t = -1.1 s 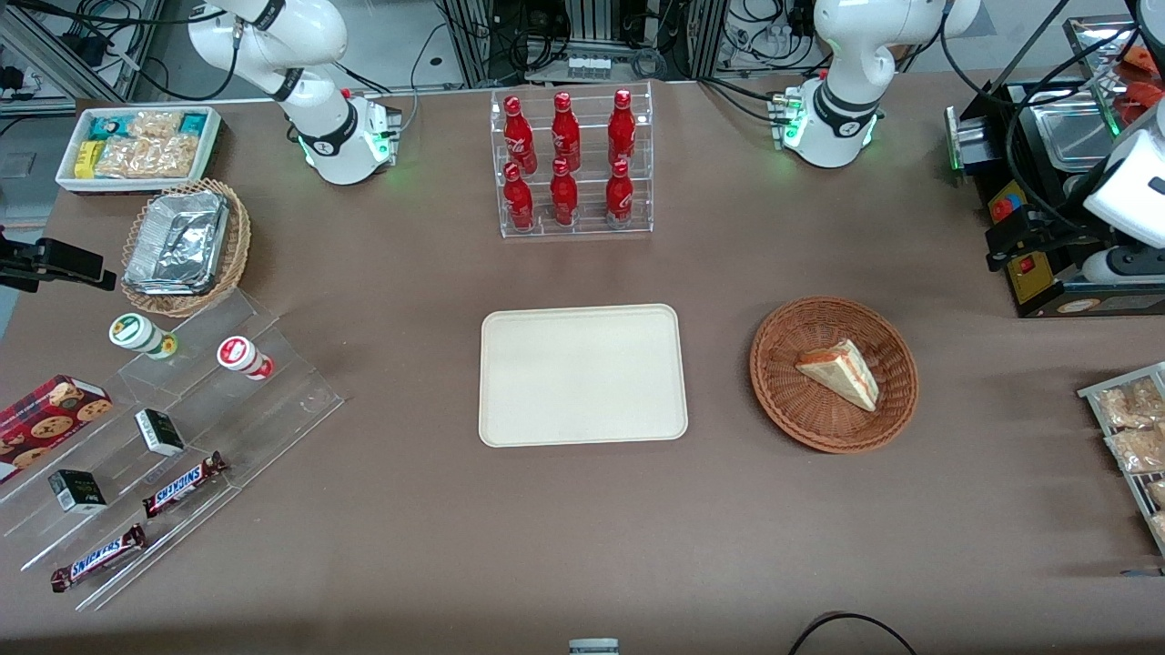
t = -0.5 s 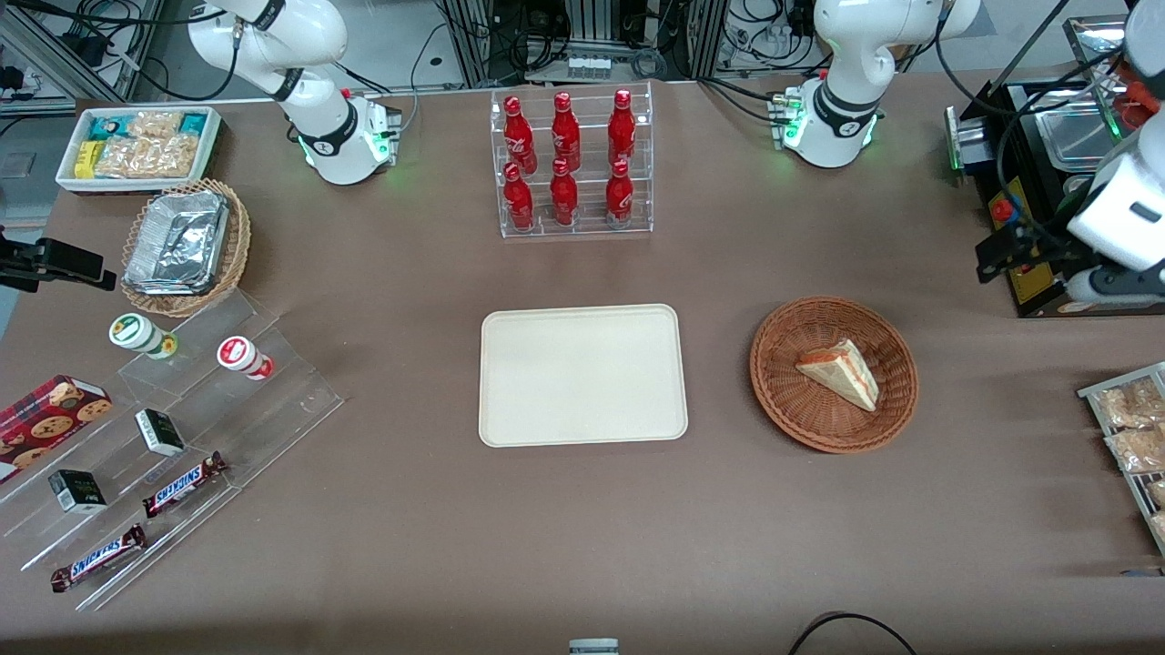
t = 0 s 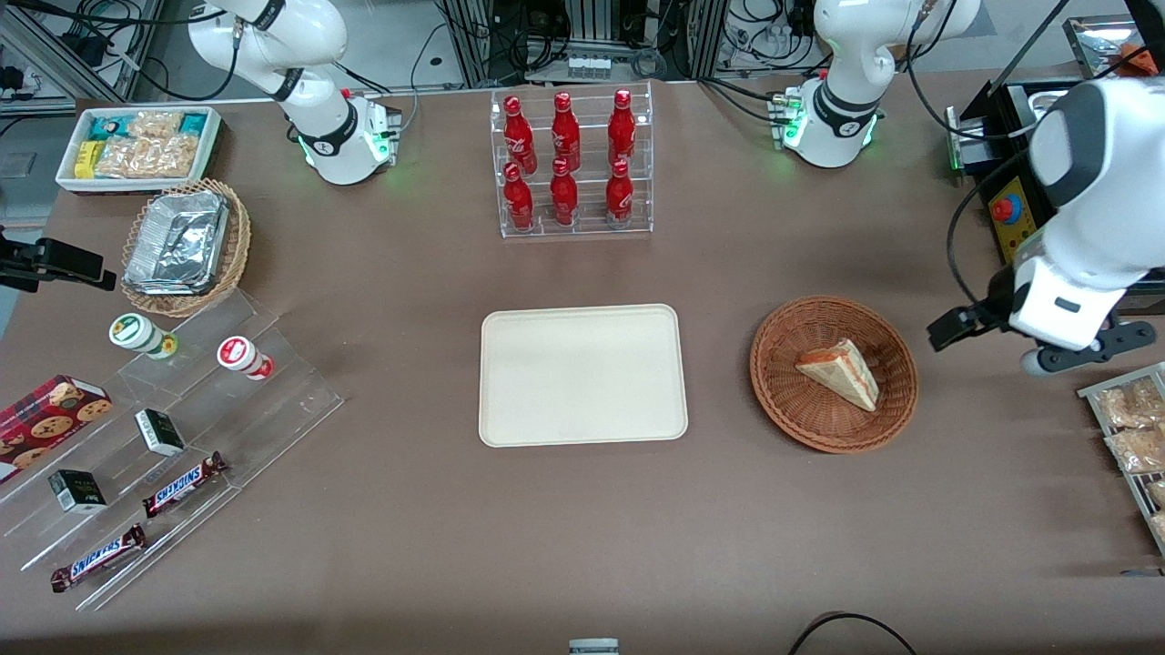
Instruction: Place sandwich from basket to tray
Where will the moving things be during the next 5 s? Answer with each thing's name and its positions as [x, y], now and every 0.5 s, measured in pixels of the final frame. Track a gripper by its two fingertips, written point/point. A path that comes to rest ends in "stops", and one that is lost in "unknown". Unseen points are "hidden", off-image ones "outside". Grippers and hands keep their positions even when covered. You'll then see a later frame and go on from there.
triangular sandwich: [841, 373] [841, 373] [841, 373] [841, 373] [841, 373] [841, 373] [841, 373] [828, 377] [804, 384] [756, 394] [656, 400]
gripper: [938, 343]/[998, 325] [890, 373]/[925, 336] [860, 387]/[884, 348] [849, 392]/[869, 350] [839, 388]/[859, 347] [836, 383]/[856, 342] [832, 381]/[851, 345] [840, 380]/[846, 366] [835, 371]/[840, 365] [745, 375]/[752, 369] [646, 372]/[654, 370]

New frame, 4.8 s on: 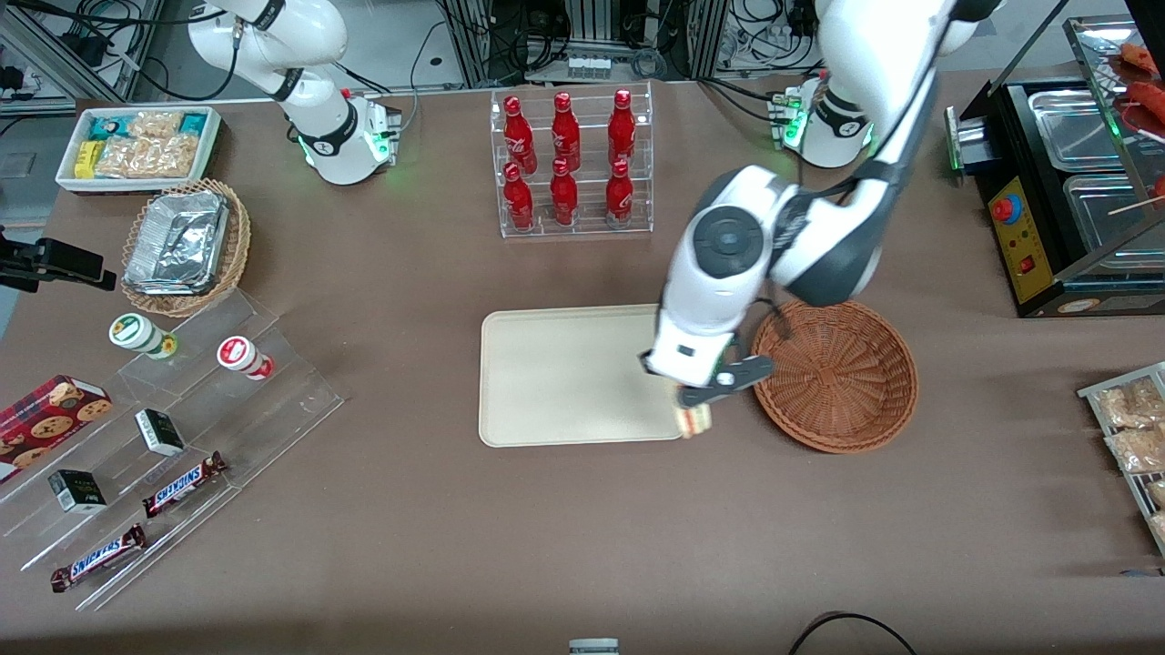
triangular sandwich: [690, 404] [591, 392] [570, 382] [574, 376] stops
gripper: [675, 371]/[684, 368] [586, 365]/[595, 365] [568, 355]/[576, 355] [574, 356]/[581, 356] [566, 356]/[594, 356] [543, 351]/[596, 352] [632, 340]/[695, 329] [755, 305]/[826, 293] [888, 255]/[967, 252] [954, 229]/[1033, 228] [977, 233]/[1057, 231]

